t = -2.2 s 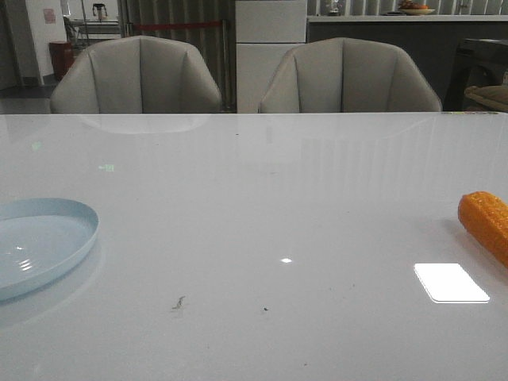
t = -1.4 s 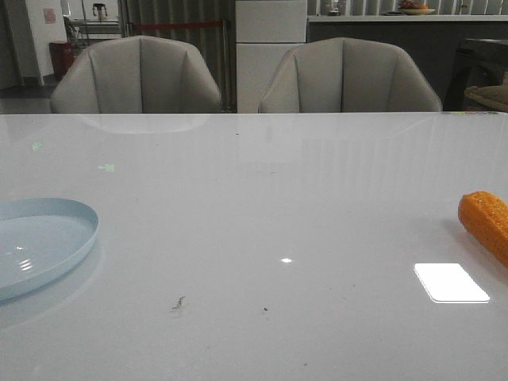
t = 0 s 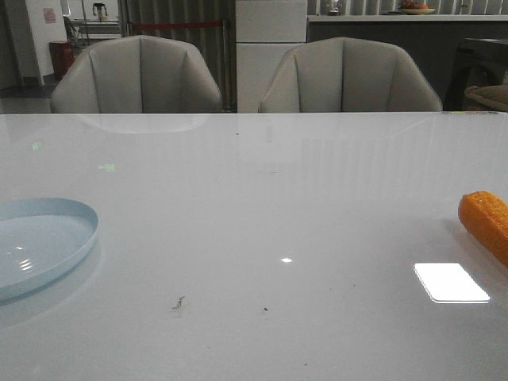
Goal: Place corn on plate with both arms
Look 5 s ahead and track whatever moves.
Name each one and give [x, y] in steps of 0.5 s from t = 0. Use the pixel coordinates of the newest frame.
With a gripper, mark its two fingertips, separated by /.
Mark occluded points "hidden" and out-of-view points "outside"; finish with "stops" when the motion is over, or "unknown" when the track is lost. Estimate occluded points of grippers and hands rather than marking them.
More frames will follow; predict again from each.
light blue plate: [5, 249] [5, 249] [5, 249] [5, 249] [5, 249] [9, 245] [59, 241] [143, 238] [227, 235] [244, 254] [238, 259]
robot's left gripper: outside outside outside outside outside outside outside [33, 186]/[42, 183] [157, 203]/[165, 201] [148, 222]/[173, 222] [151, 122]/[189, 119]

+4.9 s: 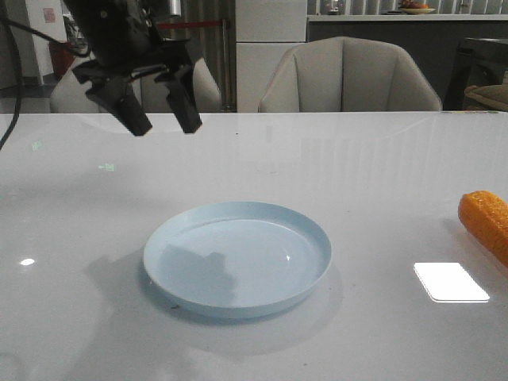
orange corn cob: [497, 230] [497, 230] [497, 230] [497, 230] [498, 230] [461, 200] [345, 177] [282, 188] [270, 213] [258, 237] [257, 240]
robot's left gripper: [155, 147]/[193, 145] outside outside outside outside outside outside outside outside outside outside
robot's right gripper: outside outside [470, 160]/outside [469, 213]/outside [468, 252]/outside [451, 236]/[496, 237] [295, 162]/[332, 161] [234, 239]/[272, 232] [228, 237]/[271, 230] [225, 140]/[267, 136] outside

